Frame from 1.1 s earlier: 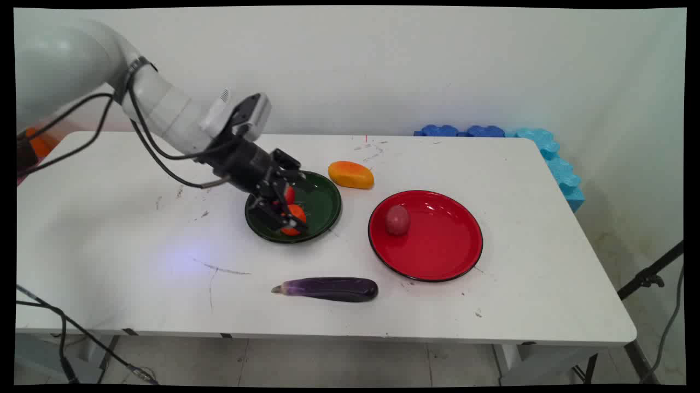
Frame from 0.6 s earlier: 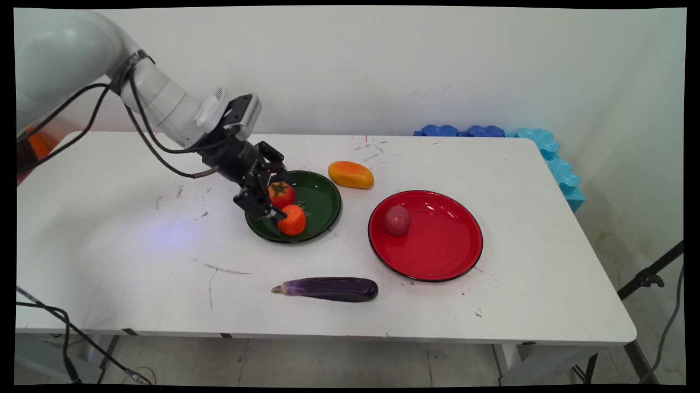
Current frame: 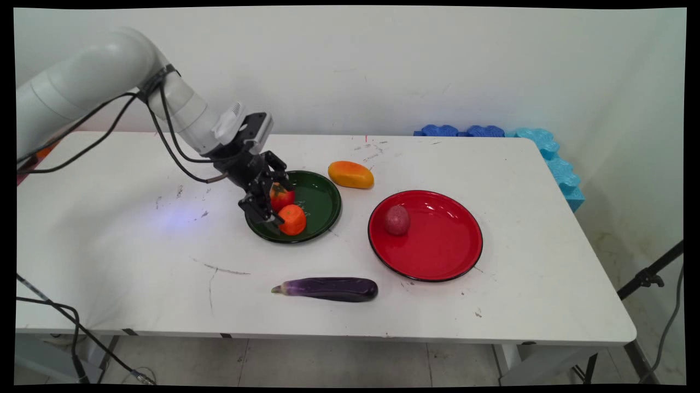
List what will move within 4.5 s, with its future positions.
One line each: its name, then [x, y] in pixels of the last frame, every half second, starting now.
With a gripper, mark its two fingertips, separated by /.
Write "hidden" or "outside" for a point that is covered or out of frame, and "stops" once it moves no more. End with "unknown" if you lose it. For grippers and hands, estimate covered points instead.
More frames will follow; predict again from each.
orange fruit: [292, 219] [292, 219] [293, 219] [295, 219] [305, 211] [328, 193] [340, 205] [338, 232] [335, 249] [334, 260]
black robot gripper: [282, 223]/[293, 187] [286, 227]/[299, 194] [292, 228]/[303, 200] [299, 228]/[308, 206] [313, 220]/[320, 199] [336, 201]/[342, 179] [350, 213]/[355, 190] [349, 241]/[352, 218] [346, 257]/[350, 235] [345, 267]/[348, 246]

